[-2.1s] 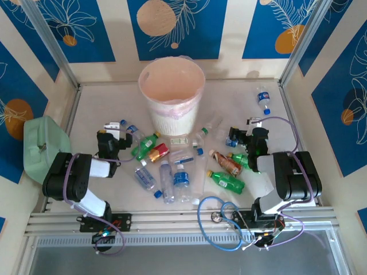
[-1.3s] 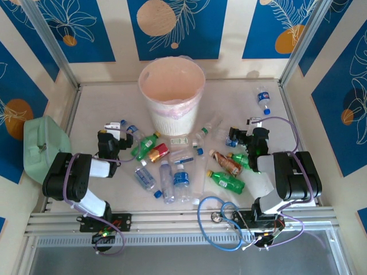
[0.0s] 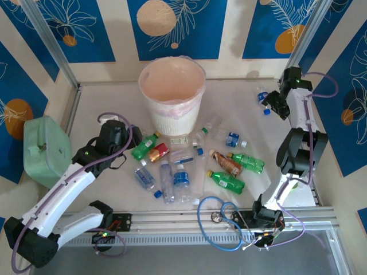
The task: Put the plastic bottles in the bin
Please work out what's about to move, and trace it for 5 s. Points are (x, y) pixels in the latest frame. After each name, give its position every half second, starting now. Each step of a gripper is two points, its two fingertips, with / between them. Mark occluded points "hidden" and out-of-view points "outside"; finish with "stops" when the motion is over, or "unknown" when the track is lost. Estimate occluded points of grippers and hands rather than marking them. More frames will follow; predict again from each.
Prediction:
small Pepsi bottle with blue cap: (263, 99) (263, 99) (263, 99) (263, 99) (263, 99) (254, 103) (246, 89) (219, 63) (190, 70) hidden hidden
robot's left gripper: (121, 137)/(136, 132) (121, 142)/(135, 135) (121, 145)/(134, 138) (122, 146)/(135, 140) (122, 147)/(134, 141) (121, 147)/(133, 140) (121, 146)/(133, 140) (121, 142)/(133, 135) (120, 144)/(132, 138) (119, 144)/(131, 137) (121, 142)/(134, 137)
robot's right gripper: (267, 107)/(279, 115) (261, 98)/(274, 106) (258, 100)/(272, 107) (259, 103)/(269, 108) (258, 104)/(266, 108) (251, 109)/(258, 113) (243, 108)/(251, 111) (222, 74)/(233, 76) (187, 74)/(199, 76) (183, 73)/(200, 77) (210, 98)/(227, 101)

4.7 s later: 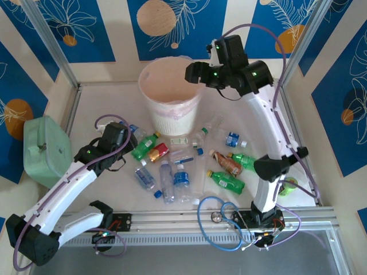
clear unlabelled bottle with white cap: (199, 179) (199, 179) (199, 179) (199, 179) (198, 179) (198, 178) (201, 159) (204, 140) (174, 80) (166, 68) (169, 72)
robot's left gripper: (119, 145)/(131, 138) (142, 141)/(156, 141) (179, 157)/(197, 164) (193, 169)/(207, 178) (191, 172)/(204, 181) (192, 174)/(202, 180) (194, 166)/(206, 171) (197, 132)/(211, 137) (160, 76)/(174, 76) (157, 65)/(169, 63) (158, 76)/(176, 74)
robot's right gripper: (189, 75)/(205, 79) (220, 125)/(237, 128) (229, 143)/(245, 150) (235, 143)/(250, 151) (237, 145)/(252, 154) (237, 145)/(252, 154) (239, 144)/(253, 154) (240, 144)/(254, 153) (239, 144)/(253, 153) (233, 145)/(247, 153) (233, 145)/(247, 153)

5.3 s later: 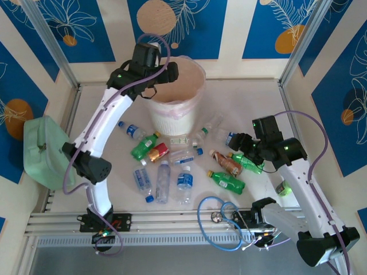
clear bottle with blue cap: (144, 183) (144, 183) (144, 183) (144, 183) (144, 183) (142, 183) (138, 178) (139, 143) (144, 107) (160, 75) (169, 75)
robot's left gripper: (153, 72)/(172, 69) (106, 113)/(128, 107) (123, 167)/(143, 160) (130, 178)/(149, 173) (135, 179)/(150, 175) (137, 178)/(149, 175) (130, 175)/(142, 171) (130, 138)/(142, 134) (133, 101)/(146, 97) (149, 71)/(160, 65) (155, 68)/(167, 61)

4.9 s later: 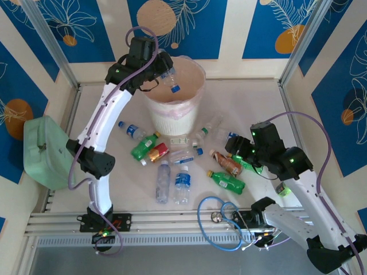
clear bottle with blue cap: (167, 70) (174, 93) (163, 100) stops
green bottle with yellow cap: (227, 182) (227, 182) (227, 182) (227, 182) (227, 182) (227, 182) (228, 182) (225, 182) (222, 183) (220, 183) (214, 147)
robot's left gripper: (156, 68)/(167, 61) (154, 72)/(172, 62) (161, 71)/(183, 68) (136, 134)/(157, 136) (133, 151)/(152, 152) (134, 157)/(153, 157) (135, 158)/(154, 158) (135, 158)/(153, 158) (135, 158)/(153, 158) stops
robot's right gripper: (230, 145)/(245, 153) (231, 146)/(246, 153) (238, 146)/(254, 155) (229, 159)/(247, 167) (221, 173)/(241, 178) (219, 178)/(239, 181) (217, 182)/(239, 181) (220, 179)/(240, 178) (214, 181)/(231, 181) (214, 182)/(226, 180) (207, 144)/(220, 145)

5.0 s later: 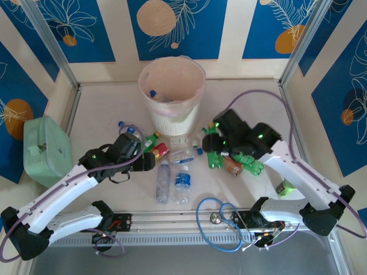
green bottle with yellow cap: (214, 147) (194, 80) (181, 70) (179, 103) hidden hidden hidden hidden hidden hidden hidden
tall bluish clear bottle: (163, 183) (163, 183) (163, 183) (163, 183) (163, 183) (162, 183) (162, 183) (161, 183) (162, 178) (167, 165) (165, 125)
robot's left gripper: (133, 160)/(151, 160) (132, 163)/(150, 162) (132, 168)/(150, 166) (137, 170)/(154, 168) (144, 177)/(161, 178) (153, 180)/(169, 182) (156, 181)/(168, 183) (151, 180)/(167, 182) (154, 182)/(165, 184) (162, 166)/(173, 169) (177, 109)/(189, 112)
robot's right gripper: (208, 146)/(220, 146) (188, 78)/(200, 82) (175, 67)/(187, 74) (176, 66)/(191, 74) (209, 127)/(225, 131) (226, 149)/(242, 155) (227, 148)/(243, 155) (229, 147)/(245, 154) (230, 147)/(247, 154) stops

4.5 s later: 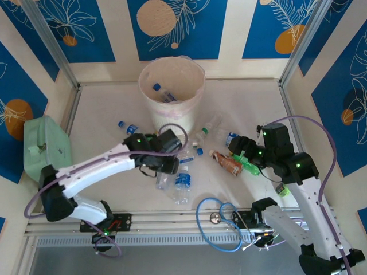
tall bluish clear bottle: (167, 165) (165, 125) (163, 84) (162, 60) hidden hidden hidden hidden hidden hidden hidden
blue-label bottle with white cap: (182, 186) (182, 186) (182, 186) (182, 186) (182, 186) (182, 186) (182, 186) (182, 186) (181, 185) (184, 178) (188, 170)
robot's left gripper: (162, 166)/(173, 168) (177, 108)/(189, 111) (163, 67)/(176, 66) (157, 69)/(171, 66) (155, 71)/(172, 67) (138, 124)/(155, 124) (162, 170)/(180, 175) (173, 181)/(188, 187) (175, 185)/(189, 191) (176, 184)/(187, 190) (182, 171)/(194, 176)
robot's right gripper: (232, 145)/(248, 153) (233, 146)/(248, 154) (232, 149)/(247, 157) (232, 150)/(247, 158) (232, 150)/(247, 158) (228, 149)/(244, 159) (220, 153)/(236, 161) (219, 153)/(235, 161) (222, 152)/(238, 160) (228, 151)/(243, 160) (230, 149)/(244, 159)

